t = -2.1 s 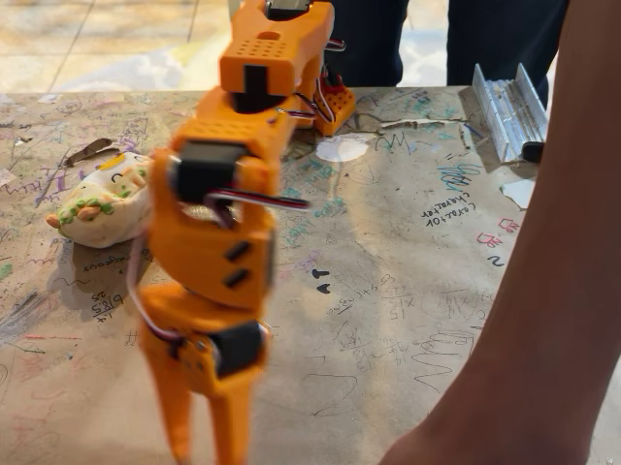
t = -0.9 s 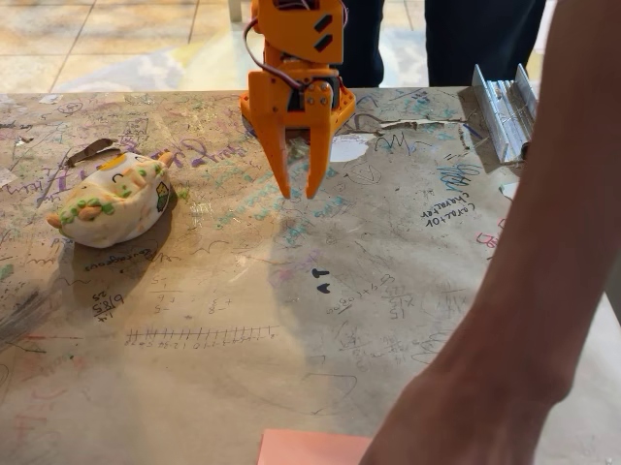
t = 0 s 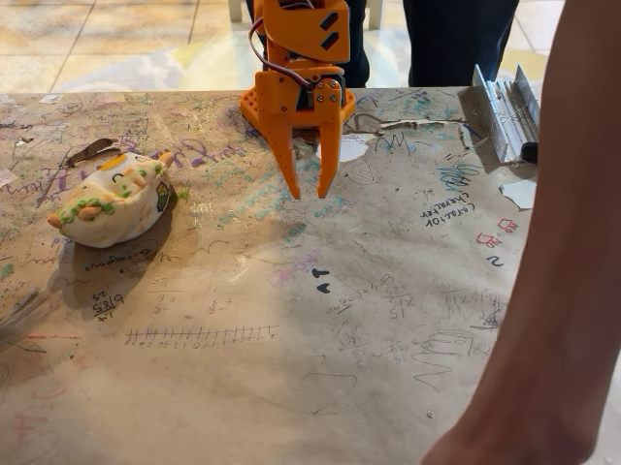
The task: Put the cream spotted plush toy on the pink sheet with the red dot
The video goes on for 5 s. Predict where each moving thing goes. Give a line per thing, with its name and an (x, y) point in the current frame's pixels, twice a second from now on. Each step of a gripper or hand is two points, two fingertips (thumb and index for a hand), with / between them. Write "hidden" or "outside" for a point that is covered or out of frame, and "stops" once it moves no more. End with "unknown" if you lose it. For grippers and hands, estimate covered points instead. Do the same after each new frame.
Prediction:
orange robot gripper: (296, 199)/(322, 198) (294, 199)/(319, 198) (290, 199)/(315, 199) (290, 199)/(315, 199) (290, 199)/(315, 199) (289, 199)/(314, 199) (289, 199)/(314, 199) (289, 199)/(314, 199) (291, 199)/(317, 198) (298, 199)/(324, 197) (314, 196)/(338, 193)
hand on the left: outside outside outside outside outside (86, 20)/(41, 39) (123, 132)/(68, 172) (115, 167)/(93, 207) outside outside outside
hand on the right: outside (350, 463)/(408, 463) (347, 463)/(406, 463) (327, 450)/(410, 463) (389, 284)/(461, 298) (519, 29)/(535, 22) (434, 59)/(457, 61) (361, 82)/(385, 94) (342, 80)/(356, 91) outside outside

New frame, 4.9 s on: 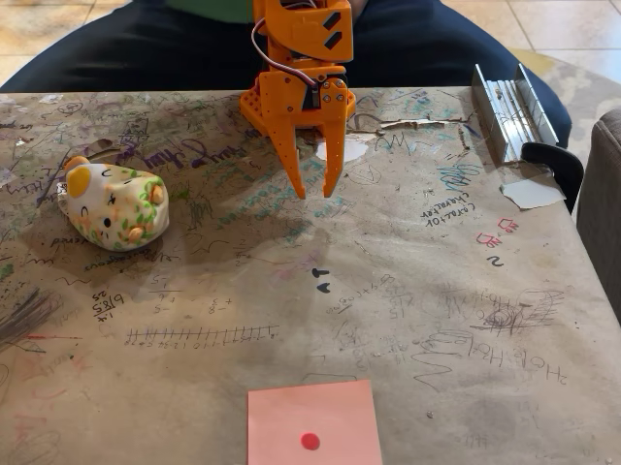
cream spotted plush toy: (115, 205) (115, 205) (115, 205) (115, 205) (115, 205) (115, 205) (115, 205) (115, 207) (115, 207) (120, 197) (203, 131)
orange robot gripper: (302, 199)/(327, 197) (390, 177)/(408, 168) (230, 185)/(247, 186) (150, 162)/(165, 170) (144, 160)/(158, 168) (154, 141)/(125, 117) (170, 148)/(114, 155) (168, 176)/(97, 206) (157, 187)/(96, 232) (145, 185)/(117, 210) (216, 130)/(206, 147)
hand on the right: outside (246, 78)/(262, 89) outside (330, 73)/(347, 85) (335, 70)/(350, 87) (345, 73)/(360, 88) (347, 74)/(363, 88) (347, 74)/(363, 88) (352, 69)/(369, 87) (367, 57)/(386, 75) (369, 62)/(387, 78)

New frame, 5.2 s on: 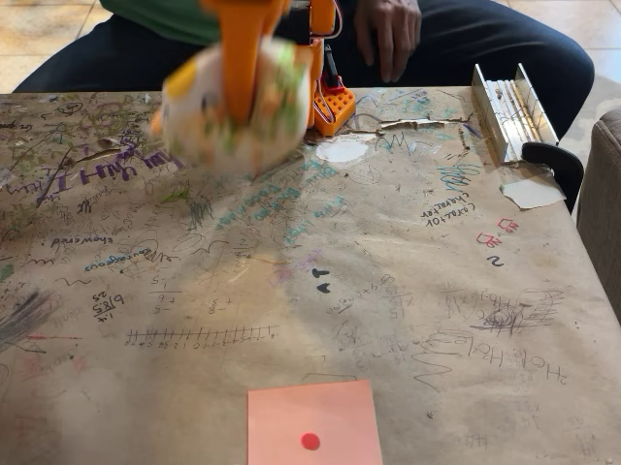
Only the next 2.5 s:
cream spotted plush toy: (235, 107) (281, 29) (260, 22) (239, 15) (241, 166) (255, 372)
orange robot gripper: (244, 108)/(240, 124) (292, 17)/(294, 26) outside outside outside (246, 87)/(243, 0)

